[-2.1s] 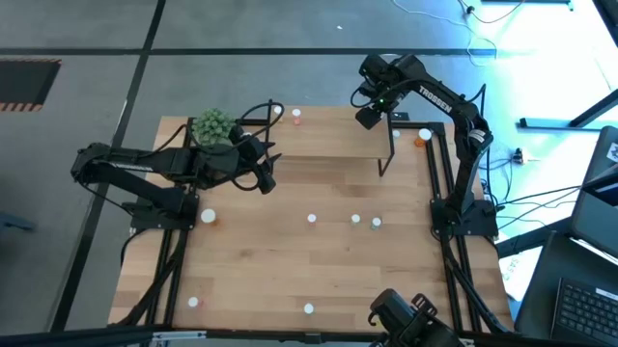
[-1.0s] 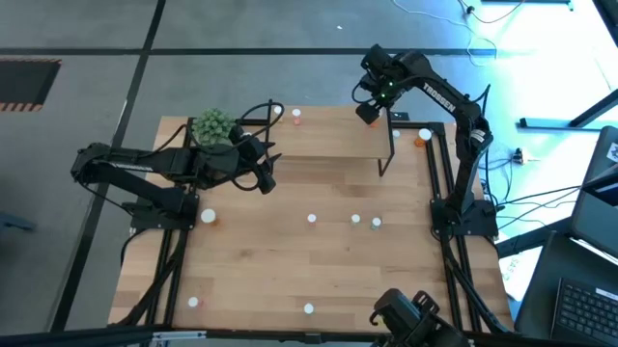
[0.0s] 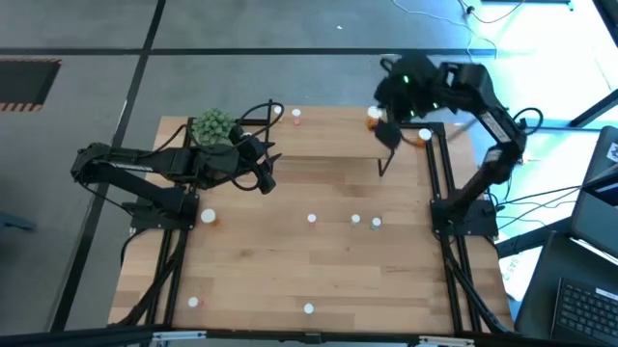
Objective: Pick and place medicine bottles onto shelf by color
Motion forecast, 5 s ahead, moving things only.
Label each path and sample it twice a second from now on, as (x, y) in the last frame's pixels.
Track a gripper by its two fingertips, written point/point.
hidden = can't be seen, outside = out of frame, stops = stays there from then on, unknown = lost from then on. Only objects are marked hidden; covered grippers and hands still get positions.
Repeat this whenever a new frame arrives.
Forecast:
robot's left gripper: (277, 143)/(282, 153) (277, 143)/(282, 153) (280, 164)/(284, 174) (273, 198)/(274, 208) (263, 210)/(265, 220) stops
robot's right gripper: (369, 131)/(377, 110) (386, 200)/(385, 177) (381, 223)/(378, 199) (378, 236)/(374, 211) (375, 239)/(374, 215) (379, 243)/(380, 220) (386, 232)/(389, 211) (386, 232)/(388, 212) (383, 229)/(385, 210) (379, 231)/(381, 212) (375, 232)/(377, 214)

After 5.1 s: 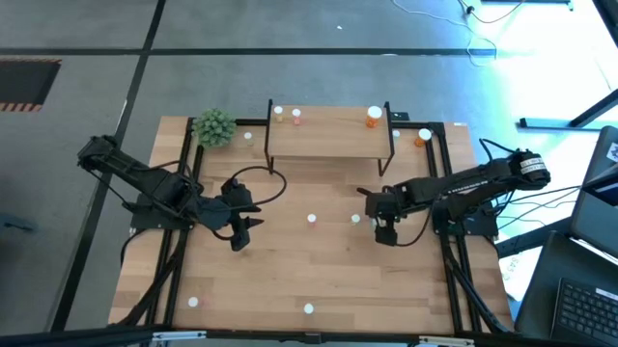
teal bottle with white cap: (376, 225) (376, 225) (376, 225) (376, 225) (376, 225) (375, 223) (370, 214) (357, 186) hidden hidden hidden
robot's left gripper: (262, 212)/(264, 222) (262, 212)/(264, 222) (262, 212)/(264, 222) (262, 212)/(264, 222) (262, 212)/(264, 222) (262, 212)/(264, 222) (262, 212)/(264, 222) (267, 194)/(271, 203) (273, 175)/(277, 184) stops
robot's right gripper: (376, 231)/(378, 213) (374, 231)/(377, 213) (373, 230)/(375, 215) (373, 228)/(375, 217) (373, 227)/(375, 220) (372, 226)/(373, 219) (371, 219)/(372, 212) (355, 189)/(358, 182) (341, 144)/(345, 138) (337, 122)/(341, 116) (334, 125)/(338, 119)

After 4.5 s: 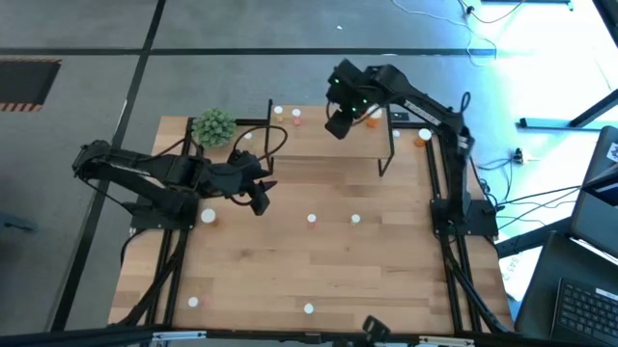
robot's left gripper: (273, 173)/(278, 182) (273, 173)/(278, 182) (273, 173)/(278, 182) (270, 165)/(276, 173) (270, 165)/(276, 173) (270, 165)/(276, 173) (270, 164)/(276, 173) (267, 147)/(274, 154) (270, 121)/(276, 128) (267, 115)/(272, 122) (267, 115)/(272, 122)
robot's right gripper: (337, 122)/(341, 116) (334, 125)/(338, 119) (335, 124)/(339, 118) (333, 122)/(337, 116) (332, 124)/(338, 115) (331, 120)/(337, 112) (334, 114)/(341, 106) (336, 108)/(342, 98) (322, 114)/(324, 103) (300, 117)/(300, 106) (295, 117)/(298, 107)

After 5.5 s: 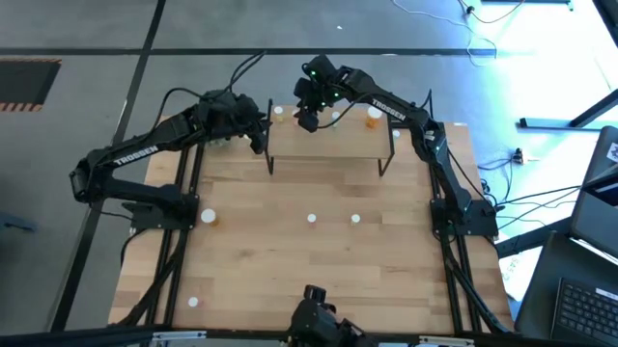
pink bottle with white cap: (296, 117) (296, 117) (296, 117) (298, 116) (300, 115) (302, 115) (304, 115) stops
robot's right gripper: (295, 116)/(298, 107) (295, 120)/(298, 111) (295, 120)/(297, 111) (295, 118)/(297, 113) (297, 119)/(298, 114) (303, 118)/(304, 113) (306, 118)/(307, 113) (305, 119)/(307, 114) (307, 124)/(310, 117) stops

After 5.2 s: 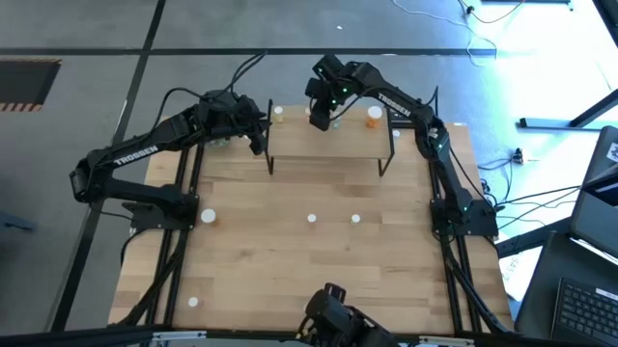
robot's right gripper: (311, 118)/(313, 110) (319, 118)/(321, 110) (325, 105)/(329, 96) (336, 115)/(338, 105) (334, 141)/(335, 132) (329, 141)/(332, 133) (330, 134)/(333, 125) stops

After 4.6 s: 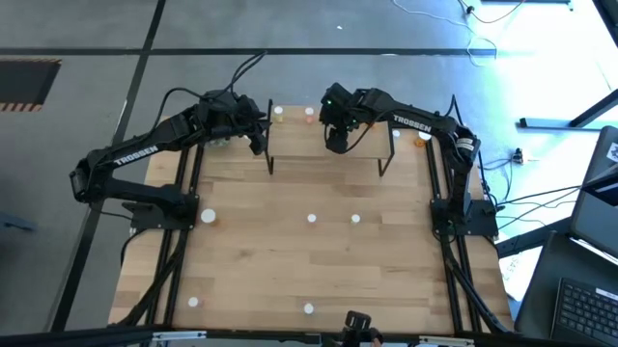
robot's left gripper: (267, 114)/(272, 122) (267, 114)/(272, 122) (267, 114)/(272, 122) (258, 128)/(263, 135) (252, 162)/(256, 169) (253, 188)/(255, 197) (252, 200)/(252, 210) stops
robot's right gripper: (333, 132)/(336, 123) (332, 135)/(335, 126) (330, 143)/(333, 134) (335, 152)/(336, 142) (359, 179)/(356, 168) (377, 197)/(373, 186) (371, 210)/(368, 199) (363, 212)/(360, 201) (363, 216)/(362, 206) (355, 222)/(354, 212) (356, 225)/(355, 216)

